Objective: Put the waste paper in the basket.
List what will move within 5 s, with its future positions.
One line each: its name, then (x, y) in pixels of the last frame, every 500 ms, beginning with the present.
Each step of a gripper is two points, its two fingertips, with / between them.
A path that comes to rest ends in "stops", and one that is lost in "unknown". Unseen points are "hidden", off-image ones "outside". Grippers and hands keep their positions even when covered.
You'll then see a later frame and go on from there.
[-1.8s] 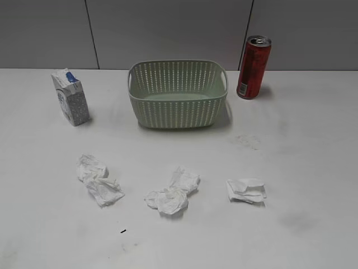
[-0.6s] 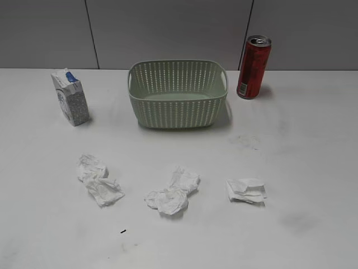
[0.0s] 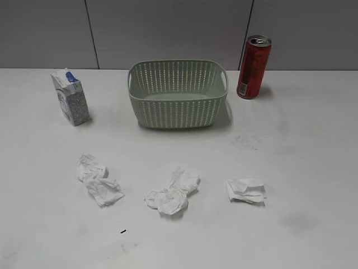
crumpled white tissue: (100, 181) (100, 181) (100, 181) (100, 183) (96, 186) (101, 154) (143, 13) hidden (163, 100) stops
robot's left gripper: outside outside (59, 136)/(76, 160) (94, 170)/(107, 192) (94, 180)/(102, 193) (94, 158)/(94, 158) outside (169, 59)/(170, 59) (161, 65)/(185, 75) (70, 35)/(96, 44) outside

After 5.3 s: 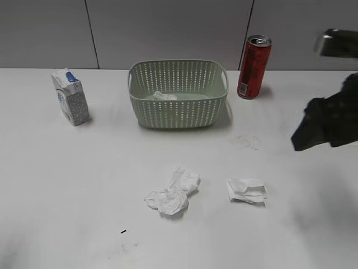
folded white tissue: (246, 191) (246, 191) (239, 164) (221, 98) (203, 32) (190, 75) (187, 102) stops
twisted white tissue wad: (173, 193) (173, 193) (173, 193) (173, 193) (173, 193) (173, 193) (173, 193) (173, 193) (173, 193) (173, 193) (178, 182)
robot's left gripper: outside outside outside outside outside outside outside (58, 103)/(76, 118) (161, 159)/(175, 177) (167, 181)/(183, 203) (177, 193)/(182, 199)
robot's right gripper: (286, 145)/(318, 142) (241, 182)/(268, 176) (242, 195)/(264, 188) (242, 144)/(242, 144) (208, 26)/(208, 26) (191, 74)/(216, 66) (264, 78)/(290, 72) outside outside outside outside

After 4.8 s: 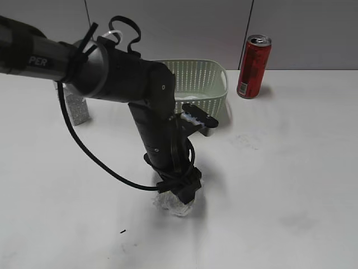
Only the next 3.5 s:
twisted white tissue wad: (177, 197) (179, 153) (177, 118) (176, 99) stops
robot's left gripper: (175, 186)/(188, 204) (187, 136)/(188, 137) (183, 47)/(187, 51) (146, 76)/(165, 89) (14, 38)/(42, 47) outside outside outside

